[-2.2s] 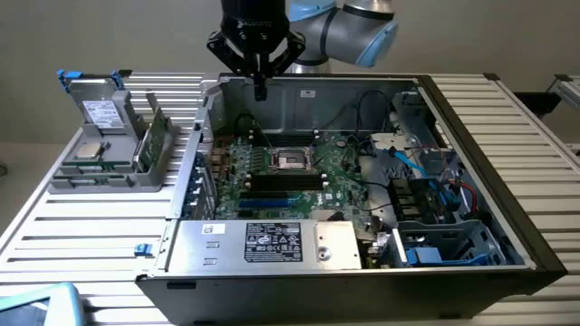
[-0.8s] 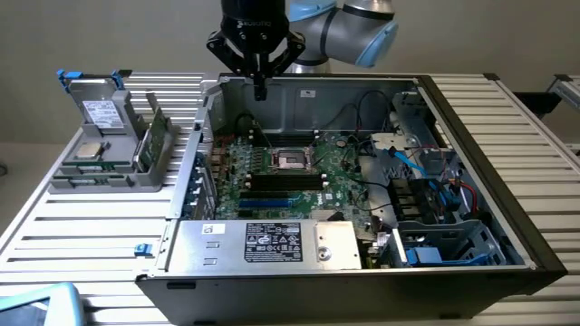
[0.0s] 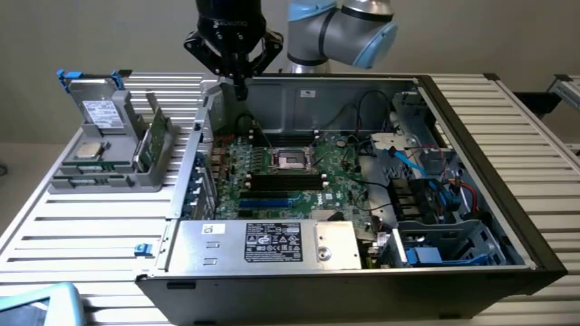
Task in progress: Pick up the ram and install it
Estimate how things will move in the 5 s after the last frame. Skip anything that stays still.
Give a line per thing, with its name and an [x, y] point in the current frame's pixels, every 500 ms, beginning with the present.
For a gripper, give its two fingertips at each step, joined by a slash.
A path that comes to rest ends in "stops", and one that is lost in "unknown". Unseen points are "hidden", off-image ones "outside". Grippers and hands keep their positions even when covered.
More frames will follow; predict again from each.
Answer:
gripper: [242, 96]/[242, 96] [229, 96]/[229, 96] [215, 97]/[214, 97] [202, 97]/[202, 97] [190, 98]/[189, 98] [176, 98]/[175, 98] [160, 98]/[160, 98] [145, 98]/[144, 98] [130, 98]/[129, 98] [114, 99]/[114, 99] [100, 101]/[100, 101]

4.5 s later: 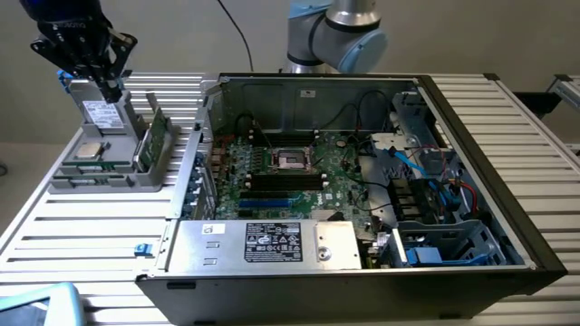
gripper: [114, 99]/[114, 99] [100, 101]/[100, 101] [87, 104]/[87, 104] [75, 107]/[74, 107] [64, 109]/[63, 109] [60, 106]/[60, 106] [64, 103]/[64, 103] stops

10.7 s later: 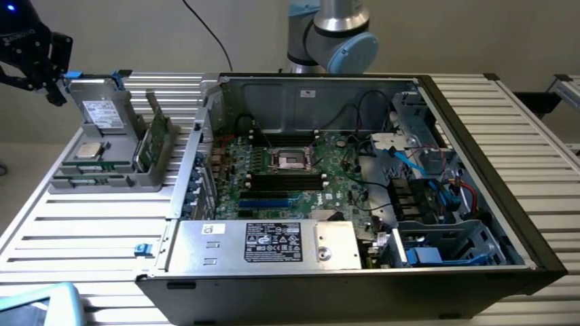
gripper: [59, 102]/[58, 103] [58, 102]/[58, 103] [58, 103]/[57, 103] [57, 103]/[57, 104] [56, 104]/[56, 104] [56, 105]/[55, 105] [56, 105]/[56, 105] [57, 104]/[55, 107] [60, 101]/[52, 111] [64, 104]/[53, 116] [64, 110]/[54, 122]

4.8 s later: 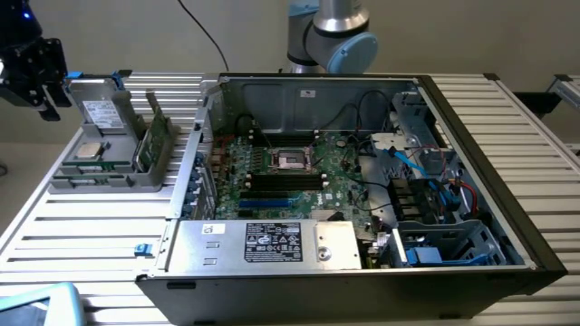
gripper: [64, 107]/[53, 120] [66, 112]/[56, 125] [71, 117]/[61, 130] [74, 121]/[64, 134] [77, 125]/[67, 138] [78, 131]/[69, 143] [80, 135]/[71, 148] [82, 139]/[73, 152] [86, 143]/[77, 156] [88, 147]/[79, 160] [89, 152]/[81, 165]

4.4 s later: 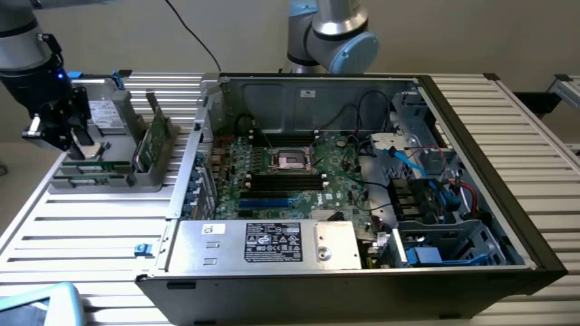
gripper: [88, 146]/[79, 159] [89, 151]/[80, 164] [92, 155]/[83, 169] [95, 160]/[86, 173] [98, 163]/[89, 177] [100, 167]/[92, 180] [102, 169]/[94, 182] stops

